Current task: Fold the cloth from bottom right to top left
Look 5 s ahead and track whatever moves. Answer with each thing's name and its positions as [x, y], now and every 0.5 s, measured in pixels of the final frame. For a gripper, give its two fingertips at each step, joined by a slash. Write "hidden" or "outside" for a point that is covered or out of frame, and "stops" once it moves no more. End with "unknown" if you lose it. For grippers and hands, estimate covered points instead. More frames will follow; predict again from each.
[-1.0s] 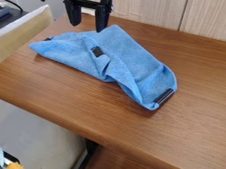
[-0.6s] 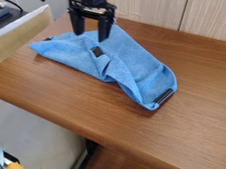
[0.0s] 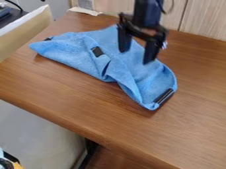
blue cloth: [112, 62] [112, 62] [112, 61] [112, 61] [111, 60] [104, 54] [103, 46] [95, 47] [92, 48] stops
black robot gripper: [124, 52]/[147, 64] [150, 77]/[174, 93] [161, 89]/[177, 102] [165, 92]/[170, 96] [164, 81]/[169, 84] [159, 53]/[163, 55] [127, 14]/[131, 16] [97, 25]/[101, 26] [87, 35]/[92, 36] [82, 38]/[92, 40] [79, 34]/[99, 41]

